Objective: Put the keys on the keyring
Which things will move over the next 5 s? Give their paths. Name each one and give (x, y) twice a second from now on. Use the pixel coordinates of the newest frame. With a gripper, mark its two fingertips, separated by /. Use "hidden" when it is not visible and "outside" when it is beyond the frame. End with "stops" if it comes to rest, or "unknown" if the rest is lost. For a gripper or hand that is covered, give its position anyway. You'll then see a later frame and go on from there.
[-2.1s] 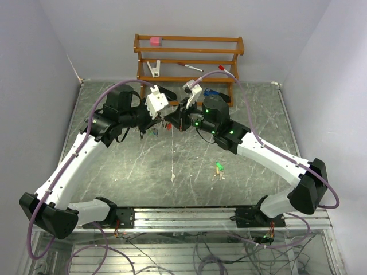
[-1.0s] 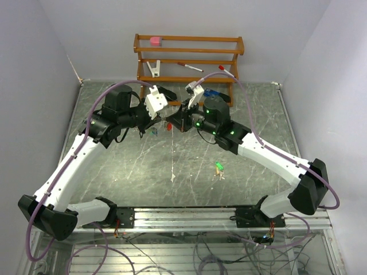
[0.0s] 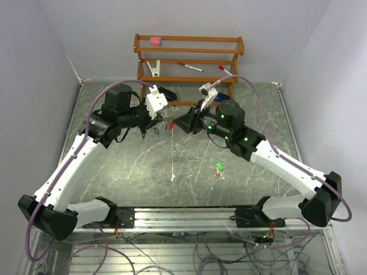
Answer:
large metal keyring with tagged keys: (158, 124) (161, 125) (164, 127) (165, 128) (166, 128) (166, 128) stops
robot's left gripper: (163, 119)/(163, 119) (167, 120)/(168, 121) (170, 122)/(170, 123) (170, 124)/(170, 125) (171, 124)/(171, 125) (171, 125)/(171, 125) (171, 125)/(171, 125) stops
robot's right gripper: (174, 120)/(177, 118) (169, 121)/(170, 120) (170, 121)/(171, 119) (175, 122)/(176, 120) (178, 122)/(179, 120) (176, 126)/(177, 124) stops

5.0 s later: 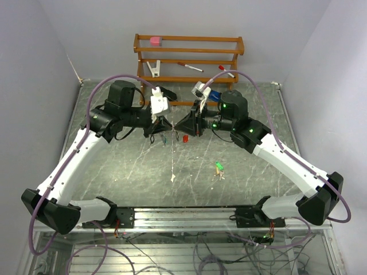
large metal keyring with tagged keys: (168, 131) (168, 131) (168, 130) (167, 129) (167, 123) (167, 123) (168, 125) stops
robot's left gripper: (172, 128)/(172, 128) (172, 127)/(172, 127) (172, 126)/(173, 126) (172, 123)/(172, 124) (171, 118)/(171, 119) (172, 118)/(172, 118) (173, 120)/(173, 120) (173, 120)/(173, 120) (173, 122)/(173, 122) stops
robot's right gripper: (175, 127)/(176, 125) (174, 126)/(175, 124) (175, 125)/(175, 124) (175, 124)/(175, 124) (174, 130)/(175, 129) (176, 126)/(178, 124) (174, 121)/(176, 120) (174, 121)/(177, 119) (176, 117)/(179, 115) (174, 119)/(176, 116) (172, 123)/(174, 121)

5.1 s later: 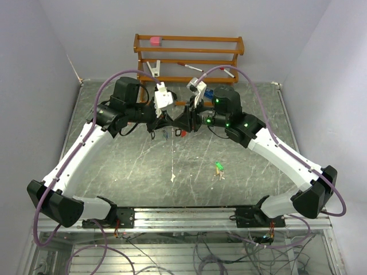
large metal keyring with tagged keys: (168, 127) (169, 128) (169, 129) (168, 129) (167, 129) (167, 128) (167, 127) (167, 126) (170, 131) (176, 142) (183, 143)
robot's left gripper: (173, 123)/(174, 123) (174, 124)/(174, 124) (173, 125)/(174, 125) (173, 125)/(173, 126) (172, 125)/(173, 125) (172, 123)/(173, 124) (173, 122)/(173, 122) (172, 122)/(173, 122) (171, 117)/(172, 122) (175, 117)/(176, 121) (186, 134)/(186, 138)
robot's right gripper: (172, 123)/(174, 121) (174, 119)/(177, 116) (174, 120)/(176, 118) (173, 124)/(175, 122) (175, 125)/(176, 124) (175, 125)/(176, 124) (174, 124)/(175, 123) (175, 122)/(175, 122) (177, 124)/(177, 124) (185, 130)/(185, 131) (191, 134)/(192, 134)

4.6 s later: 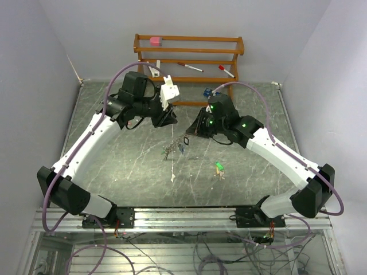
large metal keyring with tagged keys: (177, 144) (185, 143) (186, 142) (182, 139) (183, 139) (186, 138) (188, 139) (187, 140) (186, 139) (184, 139) (180, 136)
robot's left gripper: (176, 118)/(178, 122) (186, 136)/(186, 139) (186, 135)/(187, 137) (187, 134)/(187, 136) (186, 134)/(186, 134) (184, 131)/(184, 131) (181, 130)/(181, 130) (181, 124)/(181, 125) (179, 124)/(179, 124) (182, 126)/(182, 127) (181, 125)/(181, 126)
robot's right gripper: (187, 131)/(187, 132) (191, 132)/(192, 132) (189, 128)/(190, 128) (186, 126)/(186, 126) (185, 125)/(186, 125) (185, 125)/(186, 126) (185, 126)/(185, 126) (185, 130)/(185, 131) (187, 125)/(187, 126) (184, 121)/(184, 122) (183, 120)/(183, 121)

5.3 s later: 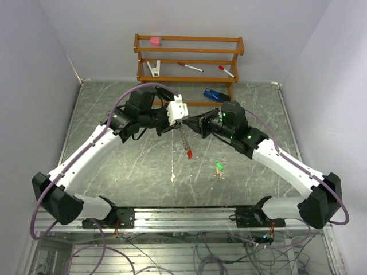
large metal keyring with tagged keys: (184, 138) (177, 138) (179, 137) (181, 135) (183, 136) (182, 138) (181, 139) (180, 140) (180, 141) (179, 143) (177, 146)
robot's right gripper: (183, 120)/(183, 120) (182, 121)/(182, 121) (182, 120)/(182, 121) (182, 120)/(182, 121) (182, 120)/(182, 120) (182, 121)/(182, 121) (182, 121)/(182, 121) (182, 120)/(182, 121) (183, 123)/(183, 124) (192, 116)/(192, 122) (207, 107)/(210, 108)

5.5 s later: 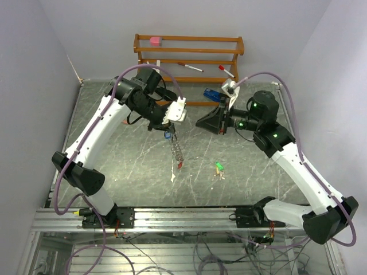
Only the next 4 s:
large metal keyring with tagged keys: (175, 148) (177, 149) (177, 150) (176, 152) (175, 152) (175, 152) (177, 151) (181, 151) (184, 140)
robot's left gripper: (175, 132)/(175, 132) (174, 131)/(174, 131) (177, 133)/(177, 133) (177, 133)/(177, 133) (177, 133)/(177, 133) (176, 133)/(176, 133) (177, 129)/(177, 131) (182, 114)/(182, 118) (176, 99)/(177, 102)
robot's right gripper: (196, 124)/(197, 122) (182, 135)/(182, 133) (180, 133)/(180, 131) (176, 136)/(177, 134) (175, 136)/(175, 135) (175, 135)/(175, 135) (177, 134)/(177, 134) (182, 134)/(182, 133) (189, 121)/(189, 121)

